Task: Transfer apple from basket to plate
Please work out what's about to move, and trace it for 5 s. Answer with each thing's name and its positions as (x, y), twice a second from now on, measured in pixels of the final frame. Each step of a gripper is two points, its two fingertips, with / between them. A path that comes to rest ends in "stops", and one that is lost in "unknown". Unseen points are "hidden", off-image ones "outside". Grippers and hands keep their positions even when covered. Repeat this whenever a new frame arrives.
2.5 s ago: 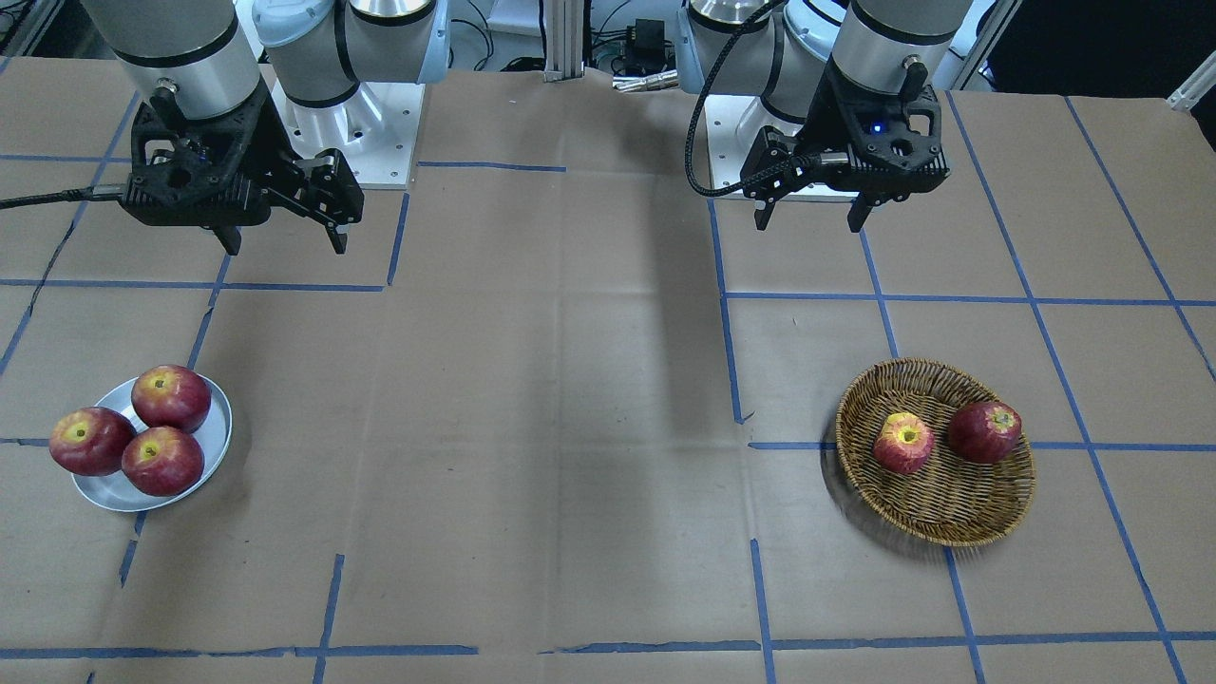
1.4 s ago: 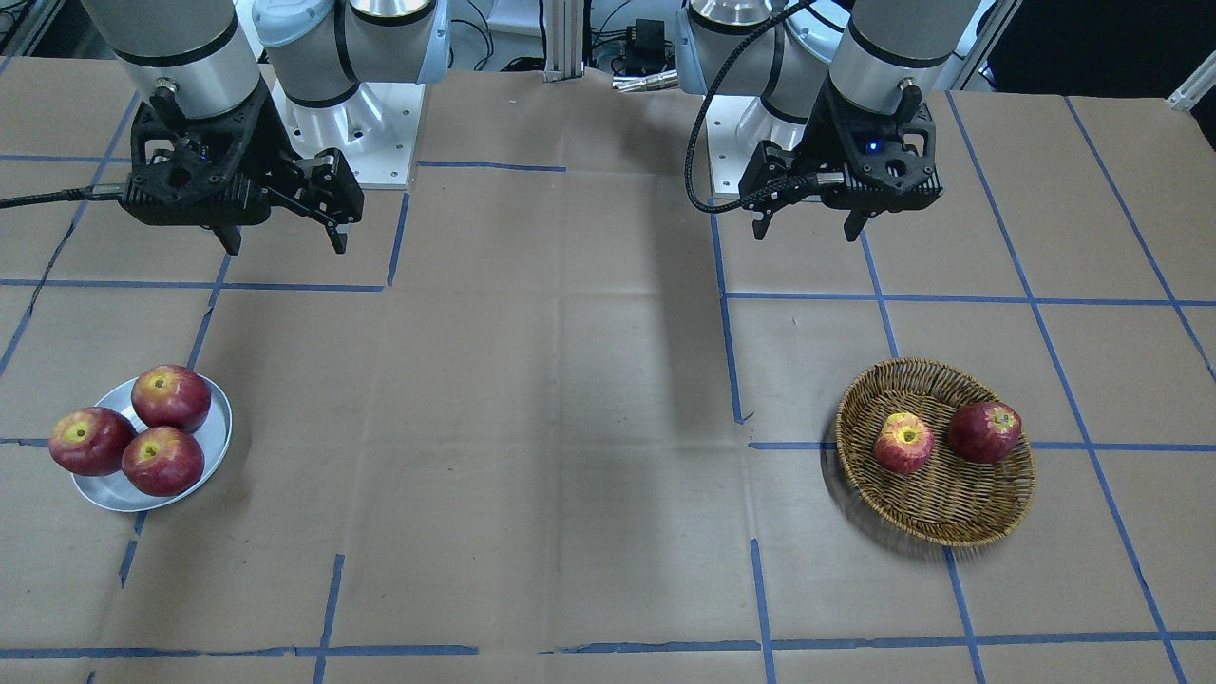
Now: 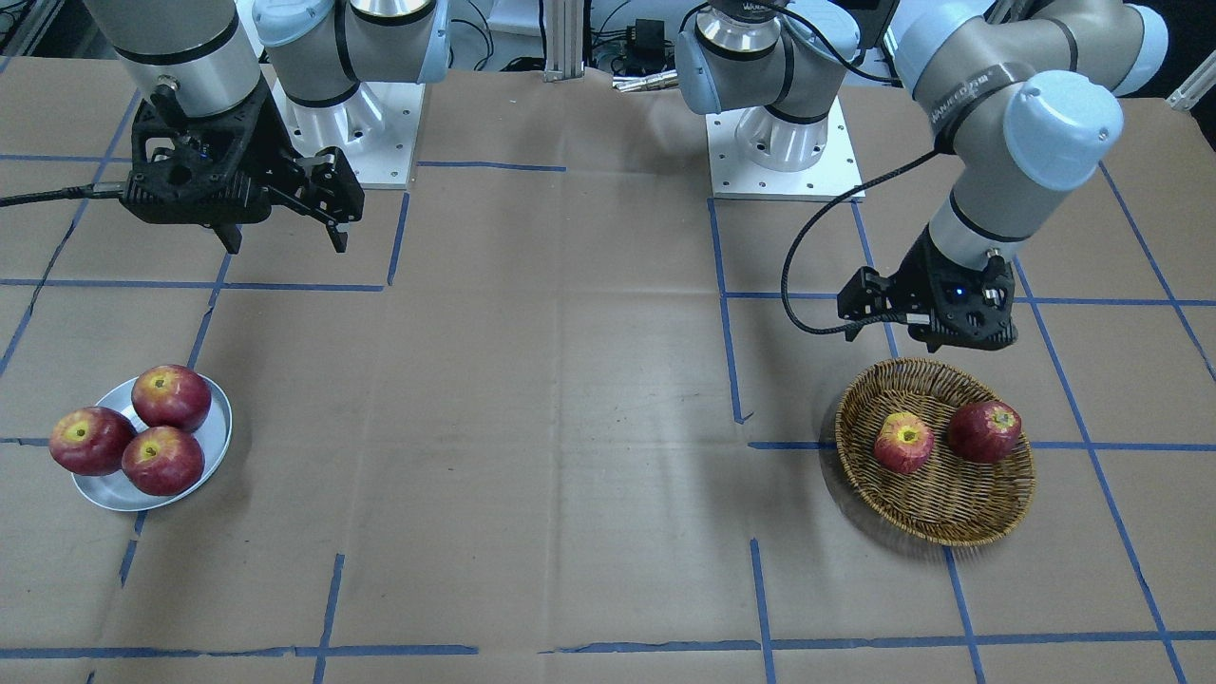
red-yellow apple: (904, 443) (904, 443) (904, 443) (904, 443) (898, 441) (892, 439) (852, 433) (686, 415) (578, 419) (544, 432) (544, 433)
robot's left gripper: (925, 350)/(851, 340) (939, 425)/(867, 412) (952, 446)/(879, 432) (938, 447)/(870, 433) (925, 453)/(863, 440) (918, 453)/(879, 445) (844, 423)/(803, 422) (688, 402)/(649, 407) (574, 425)/(535, 431) (562, 435)/(524, 440) (566, 437)/(525, 442)

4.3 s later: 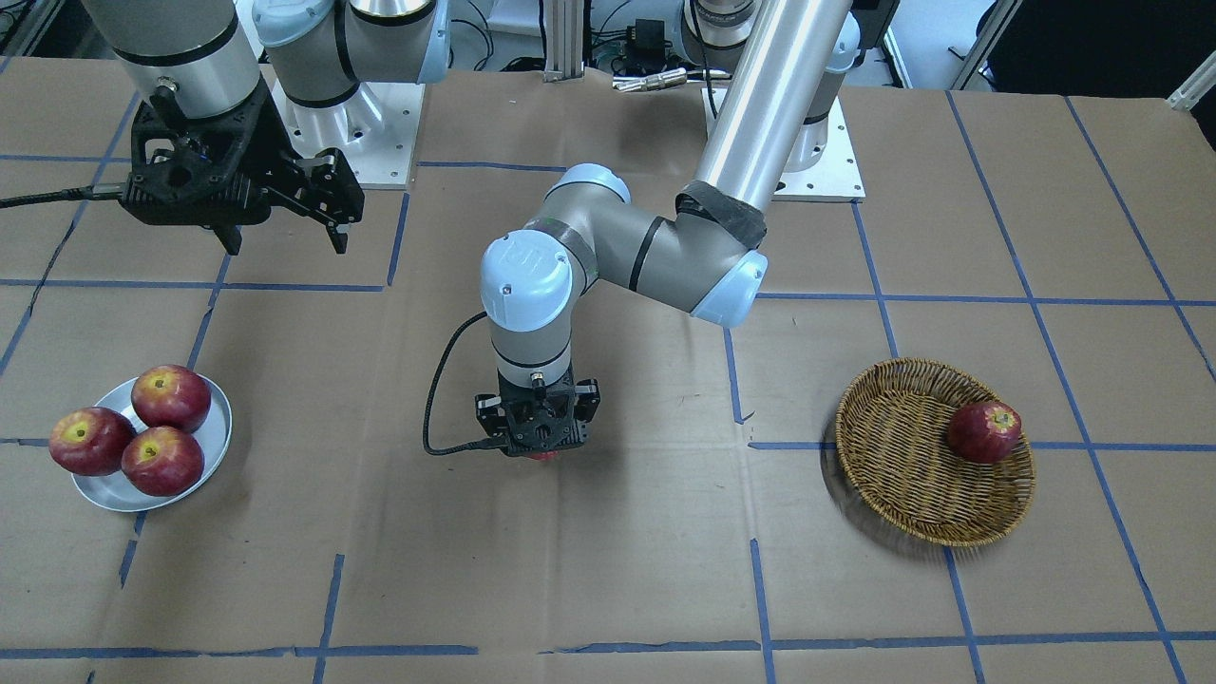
robot's left gripper: (563, 431)/(525, 437) (564, 438)/(525, 443) (568, 436)/(525, 442) (579, 430)/(514, 438) (608, 409)/(532, 414) (726, 319)/(639, 314) (874, 259)/(783, 249) (902, 250)/(810, 237) stops
robot's right gripper: (338, 245)/(241, 246) (338, 245)/(241, 246) (338, 245)/(241, 246) (337, 245)/(239, 246) (336, 242)/(238, 242) (344, 255)/(249, 252) (429, 307)/(335, 301) (542, 382)/(457, 374) (585, 428)/(510, 424) (577, 439)/(507, 436) (574, 433)/(510, 430)

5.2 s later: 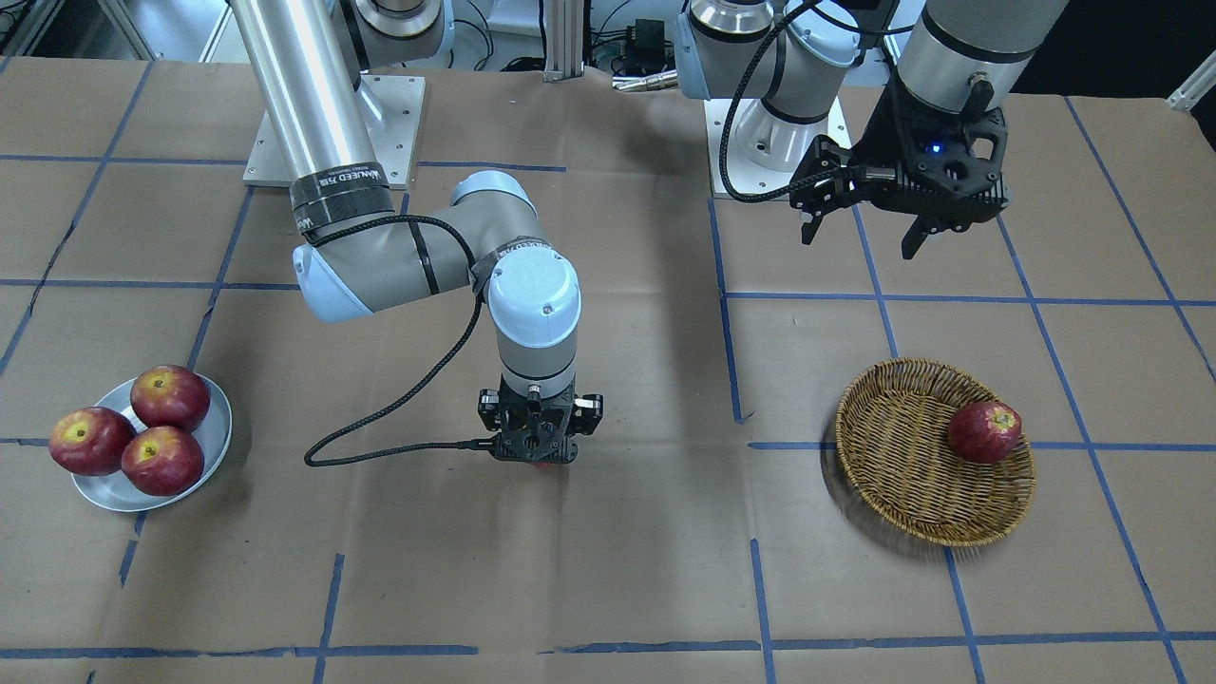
red-yellow apple: hidden hidden (281, 427) (243, 425) (169, 419) (95, 414) (88, 412) (101, 412) (114, 412) stops
robot's right gripper: (566, 438)/(519, 435) (564, 454)/(523, 452) (441, 428)/(394, 428) (201, 416)/(149, 422) (129, 398)/(81, 409) (118, 406)/(71, 416) (126, 406)/(80, 416) (142, 410)/(82, 423) (118, 408)/(30, 426) (137, 367)/(38, 384) (266, 278)/(168, 287)

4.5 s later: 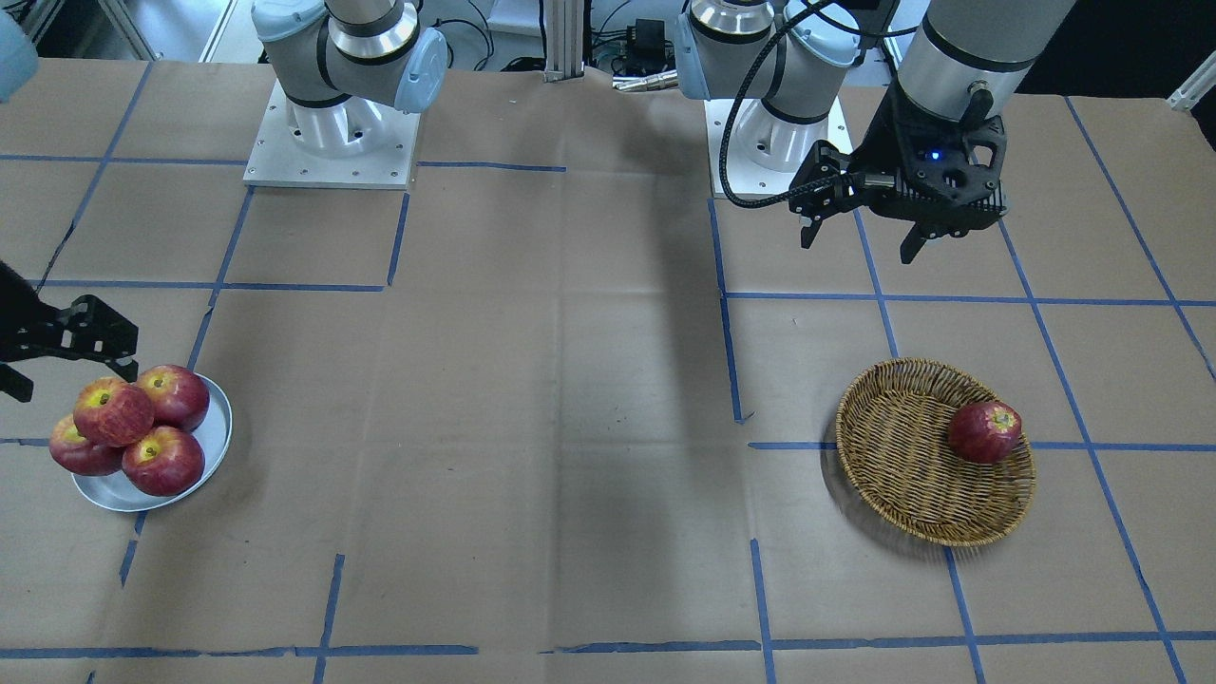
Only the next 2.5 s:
robot's right gripper: (146, 359)/(47, 376) (276, 271)/(179, 279) (334, 223)/(240, 228) (337, 217)/(244, 218) stops

